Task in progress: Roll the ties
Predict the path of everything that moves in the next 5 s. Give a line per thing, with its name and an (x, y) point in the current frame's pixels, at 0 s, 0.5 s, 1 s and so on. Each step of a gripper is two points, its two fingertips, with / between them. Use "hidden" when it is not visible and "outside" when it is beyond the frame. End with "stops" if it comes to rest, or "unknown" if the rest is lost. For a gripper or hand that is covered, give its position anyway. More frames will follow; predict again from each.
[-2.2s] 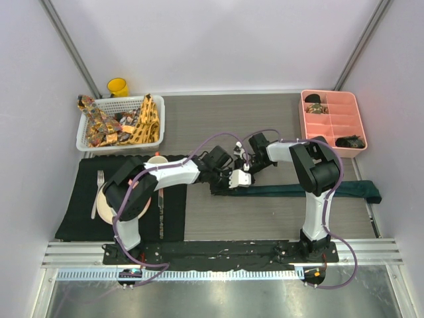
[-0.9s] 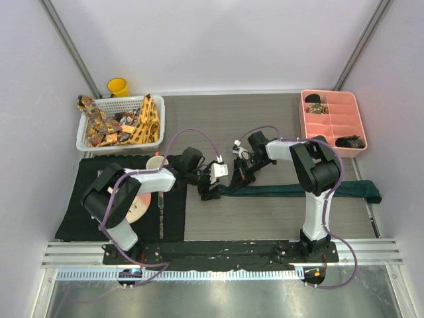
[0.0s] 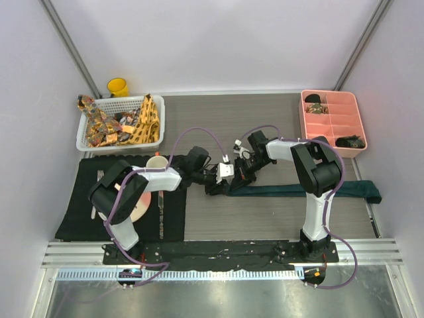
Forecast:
robot's left gripper: (228, 186)/(229, 193) (232, 186)/(233, 193) (232, 185)/(233, 191) (232, 185)/(233, 191) (231, 185)/(232, 190) (224, 183)/(226, 200) (235, 183)/(236, 197) (233, 186)/(232, 195) (220, 179)/(223, 198) (234, 166)/(239, 184) (228, 134)/(242, 153)

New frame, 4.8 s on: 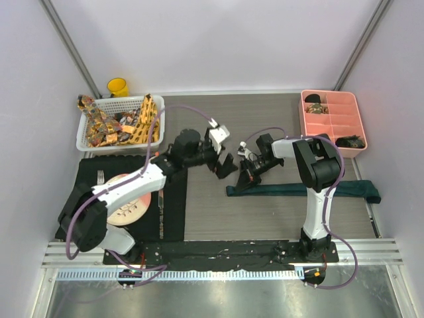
robot's left gripper: (225, 149)/(237, 167) (215, 183)/(222, 201) (228, 183)/(231, 199) (233, 190)/(234, 197) (230, 189)/(230, 192) (230, 189)/(230, 192) (229, 188)/(229, 192) (226, 182)/(229, 196) (230, 180)/(233, 197) (233, 186)/(234, 190) (231, 186)/(231, 190)
robot's right gripper: (236, 191)/(236, 192) (237, 192)/(237, 192) (236, 194)/(236, 194) (236, 194)/(236, 194) (239, 187)/(242, 189) (232, 186)/(235, 188) (231, 188)/(231, 188) (233, 189)/(233, 189) (237, 188)/(237, 188) (238, 187)/(238, 187) (250, 181)/(251, 181)

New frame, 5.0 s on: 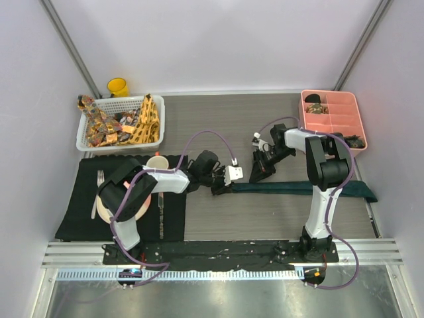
robot's left gripper: (230, 185)/(231, 190) (231, 185)/(231, 190) (231, 185)/(231, 190) (231, 185)/(231, 190) (231, 185)/(231, 190) (230, 185)/(231, 189) (226, 178)/(230, 193) (228, 177)/(233, 194) (233, 183)/(234, 189) (228, 183)/(230, 189) (228, 183)/(230, 189)
robot's right gripper: (250, 182)/(251, 182) (235, 180)/(239, 181) (255, 182)/(258, 182) (247, 175)/(252, 176) (232, 182)/(237, 185) (232, 184)/(233, 184) (234, 185)/(235, 185) (237, 186)/(237, 186) (237, 185)/(237, 185) (234, 183)/(239, 185) (232, 184)/(236, 186)

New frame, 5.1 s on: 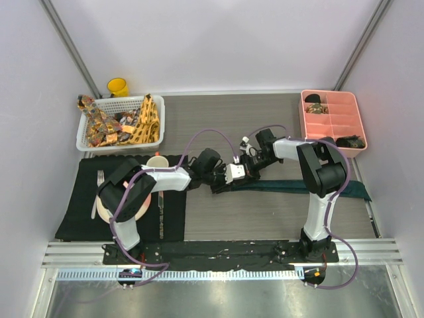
robot's left gripper: (229, 183)/(230, 190) (227, 178)/(230, 195) (233, 183)/(234, 191) (230, 185)/(231, 191) (230, 185)/(231, 191) (228, 182)/(231, 197) (235, 179)/(238, 192) (231, 186)/(232, 192) (230, 185)/(232, 192) (228, 181)/(231, 195) (234, 179)/(238, 196)
robot's right gripper: (234, 185)/(234, 185) (238, 187)/(238, 188) (238, 188)/(238, 188) (237, 182)/(243, 184) (234, 185)/(234, 185) (239, 187)/(240, 187) (241, 187)/(241, 187) (238, 184)/(243, 186) (233, 186)/(236, 187) (241, 188)/(241, 188) (244, 189)/(244, 189)

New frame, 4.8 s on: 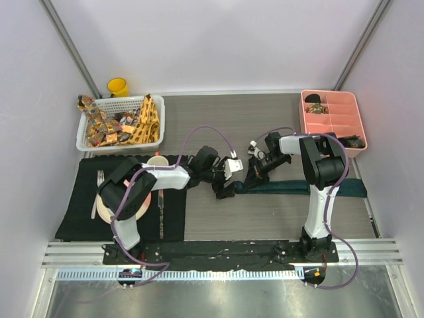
robot's left gripper: (231, 179)/(235, 195) (238, 185)/(239, 191) (232, 186)/(233, 192) (232, 184)/(234, 193) (232, 181)/(235, 196) (239, 186)/(240, 192) (236, 185)/(237, 192) (234, 181)/(236, 196) (237, 180)/(240, 197) (236, 188)/(237, 195) (231, 189)/(232, 196)
robot's right gripper: (244, 189)/(244, 189) (241, 187)/(241, 187) (234, 181)/(239, 183) (235, 186)/(235, 186) (243, 189)/(243, 189) (242, 188)/(243, 189) (237, 186)/(243, 188) (242, 189)/(242, 189) (245, 191)/(245, 191) (245, 188)/(250, 191) (234, 190)/(240, 192)

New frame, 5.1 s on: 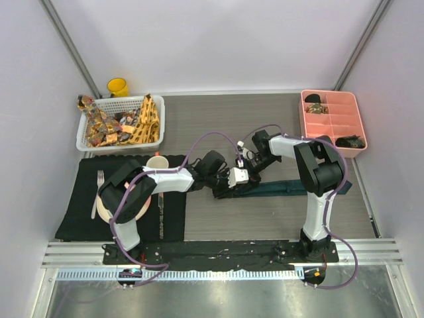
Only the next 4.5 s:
robot's left gripper: (231, 189)/(232, 196) (229, 184)/(232, 199) (239, 181)/(241, 195) (236, 188)/(237, 195) (235, 188)/(236, 196) (233, 183)/(235, 198) (233, 182)/(237, 200) (241, 188)/(242, 194) (233, 188)/(234, 195) (233, 188)/(235, 196)
robot's right gripper: (234, 190)/(239, 192) (241, 191)/(241, 191) (244, 190)/(244, 190) (241, 190)/(242, 191) (237, 187)/(242, 189) (241, 191)/(242, 191) (248, 192)/(248, 192) (242, 192)/(242, 192) (239, 183)/(243, 185) (236, 189)/(236, 189)

